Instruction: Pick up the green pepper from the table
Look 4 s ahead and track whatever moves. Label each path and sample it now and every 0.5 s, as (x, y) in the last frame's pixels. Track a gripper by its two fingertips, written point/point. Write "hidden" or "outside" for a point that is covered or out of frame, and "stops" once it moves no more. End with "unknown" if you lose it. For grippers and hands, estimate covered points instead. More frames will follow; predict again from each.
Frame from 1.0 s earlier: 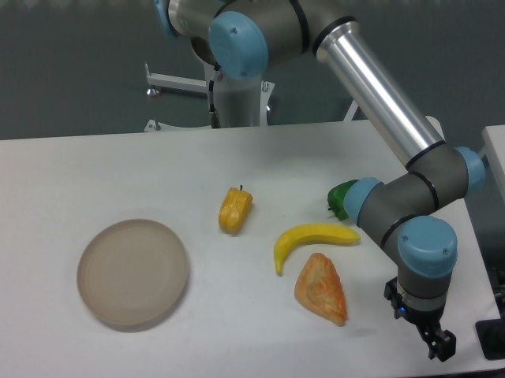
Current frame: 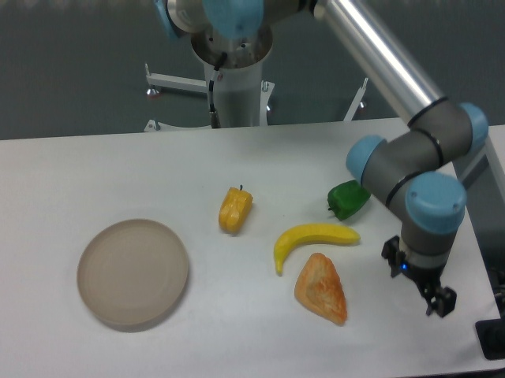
green pepper: (349, 198) (349, 198) (349, 198) (349, 198) (349, 198) (349, 198) (349, 198) (354, 202) (374, 215)
gripper: (430, 311)/(397, 276) (428, 245)/(395, 214) (399, 215)/(370, 184) (379, 205)/(352, 174) (373, 204)/(346, 174) (366, 205)/(340, 177) (363, 207)/(338, 180) (361, 203)/(348, 190) (396, 228)/(382, 214)

